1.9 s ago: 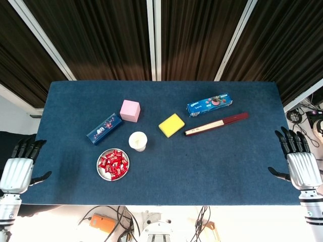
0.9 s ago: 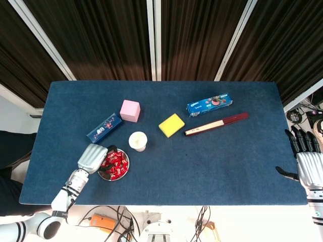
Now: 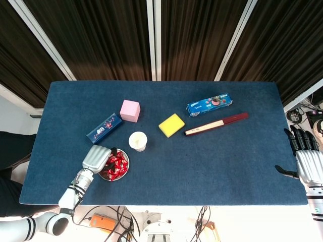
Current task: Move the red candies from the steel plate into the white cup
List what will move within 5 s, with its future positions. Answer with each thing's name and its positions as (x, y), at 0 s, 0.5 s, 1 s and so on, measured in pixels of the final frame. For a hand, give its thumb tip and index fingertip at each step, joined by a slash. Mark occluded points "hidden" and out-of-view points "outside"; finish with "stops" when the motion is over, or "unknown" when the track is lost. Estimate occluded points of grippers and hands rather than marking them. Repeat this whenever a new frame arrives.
red wrapped candy: (113, 159) (114, 156) (133, 138) (138, 143) (138, 142) (138, 142) (138, 142) (138, 142) (138, 142) hidden hidden
red wrapped candy: hidden (107, 158) (107, 158) hidden (107, 158) (107, 158) (107, 158) (117, 149) (136, 142) (138, 144) (138, 144)
left robot hand: (114, 164)/(116, 154) (114, 159)/(116, 152) (133, 141)/(135, 136) (137, 146)/(140, 131) (112, 154)/(112, 138) (109, 159)/(110, 147) (107, 161)/(109, 153) (114, 152)/(115, 147) (131, 140)/(131, 136) (120, 138)/(121, 132) (114, 156)/(115, 147)

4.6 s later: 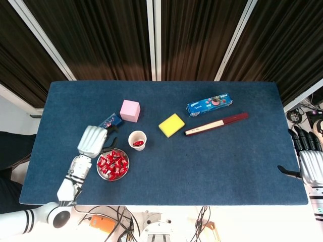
red wrapped candy: (118, 159) (118, 159) (117, 160) (117, 161) (122, 151) (133, 139) (137, 140) (136, 142) stops
left robot hand: (116, 138)/(118, 131) (114, 161)/(115, 150) (115, 165)/(116, 155) (116, 164)/(117, 156) (121, 153)/(121, 147) (132, 140)/(132, 135) (130, 141)/(132, 133) (115, 152)/(119, 142) (119, 162)/(123, 153) stops

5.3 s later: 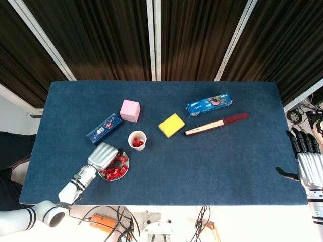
red wrapped candy: (122, 159) (131, 141) (137, 139) stops
red wrapped candy: hidden (116, 155) (116, 155) (116, 155) (117, 155) (117, 155) (117, 155) (124, 144) (136, 137) (133, 142) (133, 142)
left robot hand: (119, 161)/(122, 154) (125, 143)/(128, 137) (132, 142)/(135, 130) (119, 149)/(122, 135) (114, 158)/(115, 147) (117, 161)/(116, 151) (116, 160)/(115, 152) (121, 147)/(122, 141) (135, 141)/(135, 134) (121, 144)/(122, 132) (102, 160)/(105, 148)

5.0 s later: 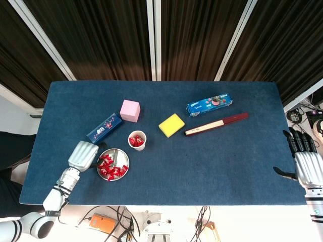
red wrapped candy: (107, 160) (109, 160) (109, 159) (116, 152) (132, 140) (139, 136) stops
left robot hand: (102, 160)/(105, 148) (106, 164)/(110, 153) (107, 163)/(111, 154) (114, 154)/(118, 148) (129, 142)/(133, 136) (128, 144)/(131, 135) (107, 153)/(110, 143) (98, 169)/(104, 154) (99, 171)/(104, 156) (101, 169)/(105, 156) (103, 164)/(105, 156)

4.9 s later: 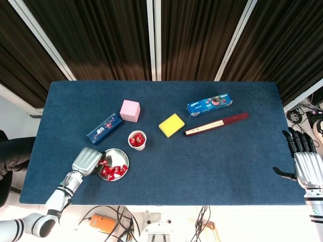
red wrapped candy: (103, 162) (113, 151) (136, 139) (138, 136) stops
red wrapped candy: (111, 169) (111, 169) (111, 169) (111, 169) (111, 169) (111, 169) (111, 169) (113, 165) (118, 154) (132, 141) (135, 140)
left robot hand: (101, 166)/(104, 158) (111, 155)/(113, 147) (134, 143)/(137, 135) (123, 143)/(128, 128) (112, 159)/(118, 143) (107, 174)/(115, 160) (108, 173)/(113, 162) (110, 168)/(114, 161) (115, 157)/(117, 150) (128, 143)/(131, 137) (128, 144)/(133, 132)

